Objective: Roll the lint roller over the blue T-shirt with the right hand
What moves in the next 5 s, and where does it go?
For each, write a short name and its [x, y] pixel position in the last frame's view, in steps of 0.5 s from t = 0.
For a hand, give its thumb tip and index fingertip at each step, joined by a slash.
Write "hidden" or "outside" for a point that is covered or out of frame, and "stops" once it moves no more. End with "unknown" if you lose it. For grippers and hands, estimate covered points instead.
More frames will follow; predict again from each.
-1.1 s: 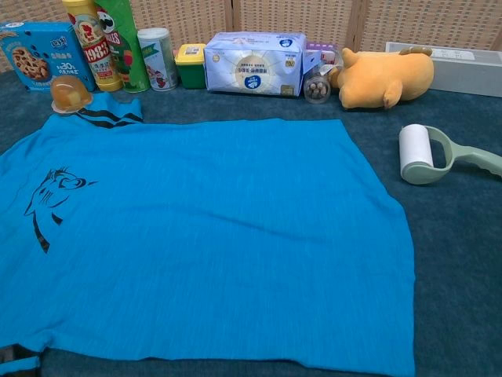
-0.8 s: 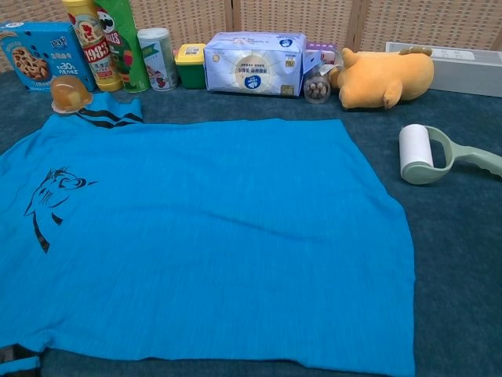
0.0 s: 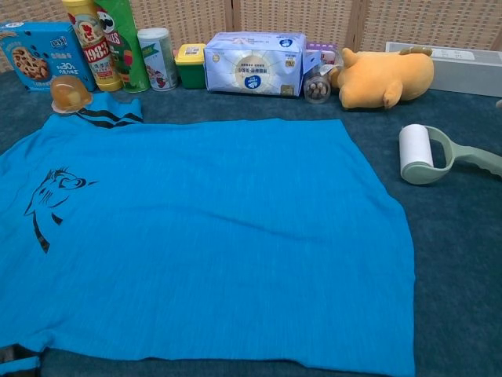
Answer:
green and white lint roller: [446, 155] [446, 155] [446, 155] [445, 148] [449, 140] [447, 127] [414, 123] [378, 130] [342, 148] [336, 157] [319, 164]
right robot hand: [500, 173]/[497, 105] [482, 181]/[460, 123] [466, 171]/[458, 144] [469, 158]/[455, 157] [475, 152]/[459, 161] [477, 136]/[458, 148] [444, 117]/[431, 137] [404, 123]/[397, 141] [369, 140]/[366, 156] [361, 147]/[359, 163] [345, 153]/[345, 168]

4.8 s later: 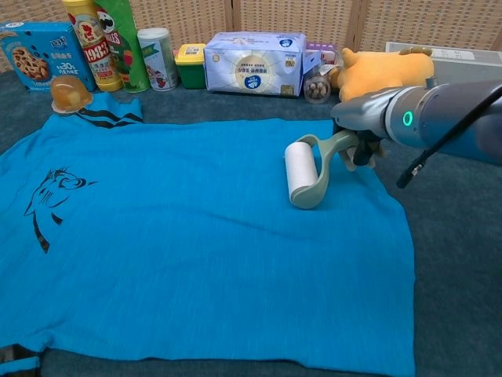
green and white lint roller: [325, 162] [311, 167] [334, 167] [353, 165] [324, 169] [285, 175] [268, 178] [289, 176] [347, 168] [374, 161] [385, 172]
right robot hand: [350, 152]/[349, 167] [338, 156]/[338, 170] [364, 155]/[363, 167] [383, 151]/[380, 163] [353, 157]/[353, 168] [313, 165]/[317, 175] [295, 168]/[301, 176] [317, 166]/[321, 173] [378, 156]/[375, 161] [407, 149]/[394, 138] [446, 168]/[403, 99]

